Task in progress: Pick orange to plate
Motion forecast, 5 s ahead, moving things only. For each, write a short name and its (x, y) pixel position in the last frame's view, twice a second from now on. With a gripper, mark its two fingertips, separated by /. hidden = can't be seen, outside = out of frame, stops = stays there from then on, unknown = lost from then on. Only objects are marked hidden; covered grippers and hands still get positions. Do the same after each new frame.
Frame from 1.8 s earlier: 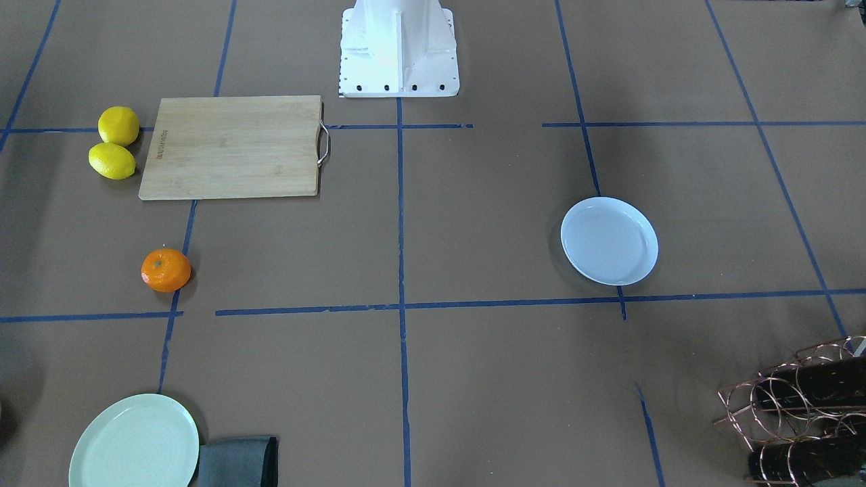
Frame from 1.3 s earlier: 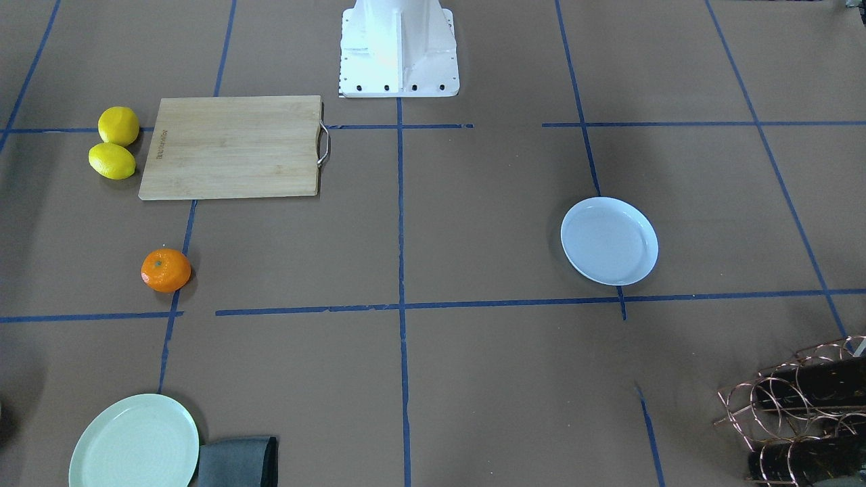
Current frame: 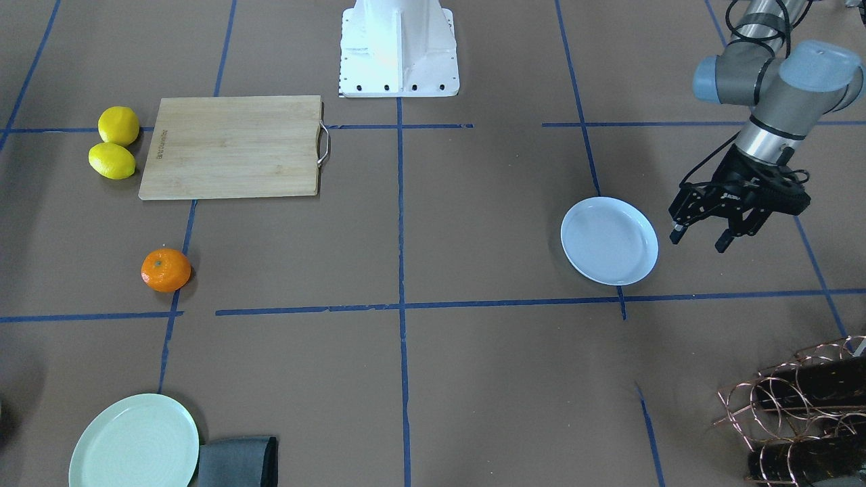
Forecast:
light blue plate: (609, 241) (609, 241) (609, 241) (578, 243) (514, 247) (450, 251) (408, 252) (404, 250) (400, 248) stops
robot's left gripper: (718, 252)/(674, 242) (678, 252)/(651, 249) (661, 248)/(637, 245) (645, 245)/(643, 245) (610, 244)/(609, 244) (509, 257)/(508, 257) (446, 248)/(445, 248) (446, 245)/(438, 245) (568, 246)/(518, 231) (831, 236)/(768, 219) outside
robot's right gripper: outside outside outside outside outside outside outside outside outside outside (0, 245)/outside

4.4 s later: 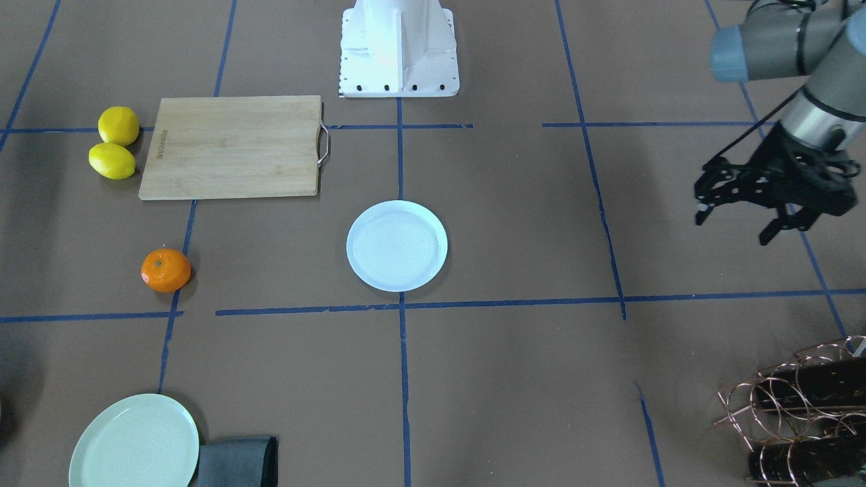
orange: (165, 269) (165, 269) (165, 269) (165, 269) (165, 269) (165, 269) (209, 260) (257, 252) (306, 250) (356, 247) (396, 245)
robot's left gripper: (753, 243)/(695, 224) outside outside stops
robot's right gripper: outside outside (78, 254)/(16, 268) (163, 259)/(108, 270) (187, 261)/(134, 271) (198, 275)/(145, 284) (203, 275)/(161, 283) (309, 256)/(267, 261) (418, 257)/(379, 256) stops

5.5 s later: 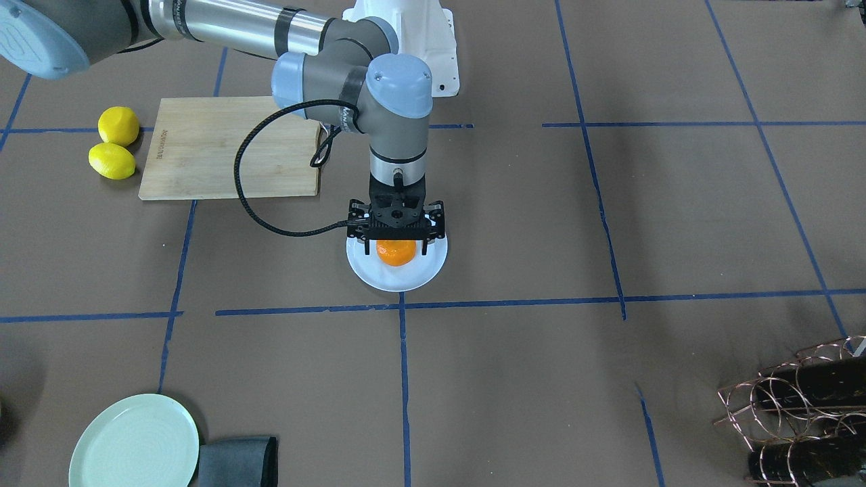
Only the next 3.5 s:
robot's right gripper: (421, 252)/(370, 252) (260, 259)/(194, 272) outside outside outside stops

